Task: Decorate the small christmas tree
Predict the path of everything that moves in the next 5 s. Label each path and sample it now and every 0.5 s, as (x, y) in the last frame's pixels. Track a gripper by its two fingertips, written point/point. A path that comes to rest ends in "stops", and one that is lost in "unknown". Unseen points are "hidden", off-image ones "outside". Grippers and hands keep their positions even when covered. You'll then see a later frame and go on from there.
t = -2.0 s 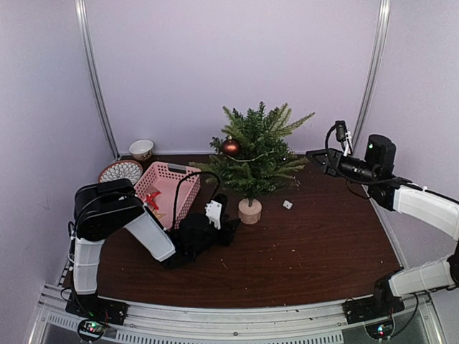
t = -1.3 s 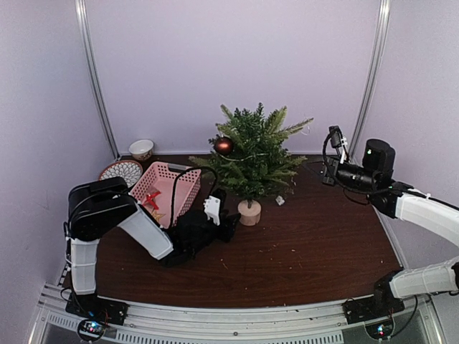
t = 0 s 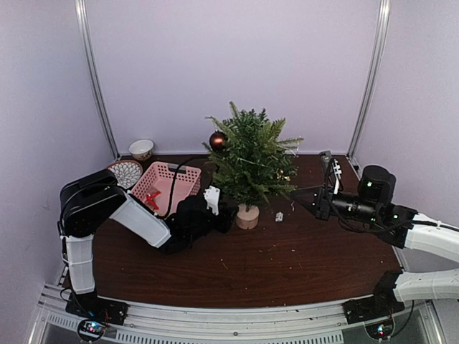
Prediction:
small green christmas tree: (251, 160) (251, 160) (251, 160) (251, 160) (251, 160) (253, 160) (260, 161) stops
shiny copper bauble: (218, 140) (218, 140) (218, 140) (218, 140) (219, 140) (225, 136) (243, 127) stops
white string-light battery box: (279, 216) (280, 227) (282, 222) (288, 227) (281, 227) (271, 223) (255, 232) (266, 245) (251, 237) (265, 248) (264, 246)
gold berry cluster ornament: (284, 175) (284, 175) (284, 175) (284, 175) (284, 175) (279, 178) (266, 185) (260, 184) stops
robot's left gripper: (227, 204)/(238, 209) (224, 205)/(236, 210) (218, 211)/(230, 217) (221, 214)/(233, 220) (217, 198)/(228, 203) (218, 191)/(228, 195) (220, 177)/(230, 180) (220, 176)/(230, 179) (193, 174)/(212, 180) (129, 193)/(147, 191) (147, 189)/(157, 189)
robot's right gripper: (291, 195)/(291, 194) (296, 201)/(302, 196) (309, 161)/(319, 161) (289, 145)/(298, 146) (284, 153)/(286, 154) (289, 162)/(289, 162) (293, 168)/(293, 168) (291, 169)/(293, 170) (294, 163)/(300, 164) (304, 155)/(312, 157) (303, 158)/(311, 160)

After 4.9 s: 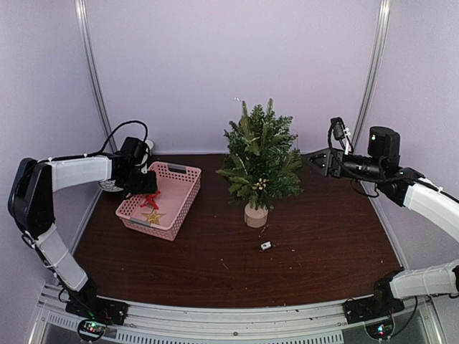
beige burlap bow: (150, 196) hidden hidden (171, 166) (201, 175) (233, 202) (246, 230) (252, 239) stops
red ribbon bow: (151, 200) (151, 200) (160, 200) (173, 199) hidden hidden (173, 199) hidden hidden hidden hidden
robot's left gripper: (146, 190)/(156, 189) (153, 199)/(160, 200) (159, 192)/(159, 192) (171, 173)/(171, 173) (192, 172)/(192, 172) (229, 211)/(229, 211) (238, 231)/(238, 231) (245, 234)/(245, 234) stops
robot's right gripper: (303, 158)/(311, 159) (301, 160)/(309, 161) (301, 159)/(309, 161) (300, 155)/(306, 156) (289, 157)/(291, 151) (290, 165)/(294, 157) (290, 187)/(293, 181) (276, 216)/(278, 209) (264, 231)/(266, 224) (259, 239)/(261, 232) (256, 243)/(259, 236)

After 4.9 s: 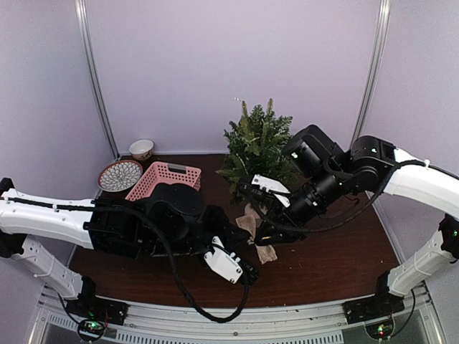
beige burlap bow: (255, 239) (255, 239) (273, 214) (309, 166) (303, 163) (298, 160) (297, 156) (305, 151) (302, 152) (296, 157) (294, 158)
robot's left gripper: (248, 234)/(248, 234) (248, 234)/(248, 234) (246, 221)/(238, 240) (222, 186)/(225, 225) (214, 180)/(223, 217) (215, 179)/(224, 217) (213, 181)/(223, 217) (213, 180)/(223, 217) (214, 180)/(224, 216) (212, 177)/(223, 213) (187, 166)/(205, 193)
robot's right gripper: (257, 243)/(259, 236) (256, 243)/(257, 241) (268, 225)/(268, 224) (325, 149)/(325, 149) (310, 139)/(311, 139) (297, 148)/(297, 148) (295, 158)/(297, 158) (303, 153)/(304, 153) (304, 153)/(304, 154) (296, 157)/(300, 160) (302, 154)/(312, 159)

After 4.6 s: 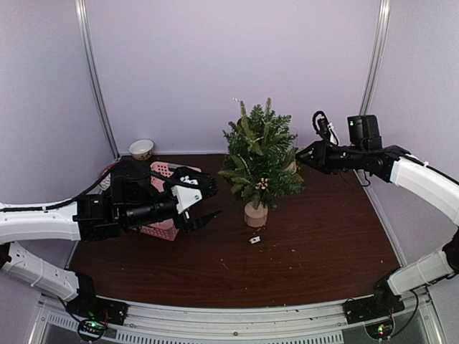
robot's left gripper: (208, 176)/(220, 211) (171, 165)/(191, 184) (148, 195)/(160, 197) (174, 187)/(181, 189) (177, 199)/(181, 201) (177, 199)/(179, 200) (171, 193)/(177, 196) (172, 188)/(178, 191) (172, 200)/(172, 200) (172, 202)/(172, 202) (173, 202)/(178, 206)
robot's right gripper: (296, 157)/(302, 161) (304, 151)/(316, 157) (311, 150)/(323, 153) (310, 153)/(322, 155) (308, 155)/(320, 158) stops

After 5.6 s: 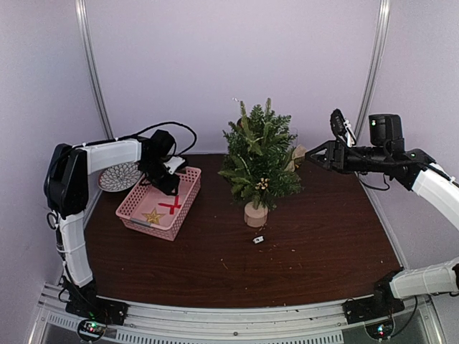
red ribbon bow: (171, 206) (171, 206) (171, 206) (176, 201) (192, 185) (209, 170) (226, 155) (233, 145) (234, 153) (232, 162) (230, 167)
robot's left gripper: (171, 191)/(177, 195) (172, 204)/(176, 207) (175, 208)/(175, 208) (168, 187)/(168, 187) (168, 158)/(168, 158) (193, 150)/(193, 150) (225, 154)/(225, 154) (230, 141)/(230, 141) (233, 151)/(233, 151) (229, 166)/(229, 166) (229, 168)/(229, 168)

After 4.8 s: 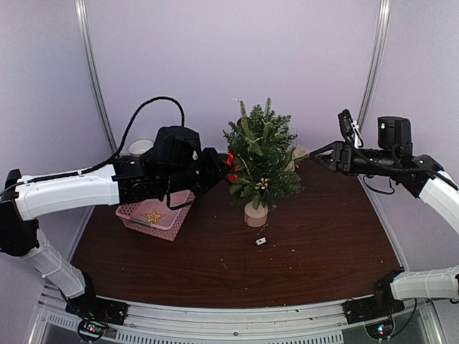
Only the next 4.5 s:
white string-light battery box: (260, 241) (256, 241) (251, 241) (251, 240) (256, 240) (254, 241) (248, 241) (252, 240) stops
red ribbon bow: (230, 168) (231, 166) (228, 163) (223, 161) stops
robot's left gripper: (228, 167)/(228, 167) (230, 166)/(234, 162) (218, 164)/(229, 154) (194, 163)/(212, 151) (146, 170)/(161, 165) (145, 204)/(159, 206) (145, 219)/(159, 221) (165, 205)/(171, 206) (147, 201)/(161, 202) (149, 220)/(158, 221)

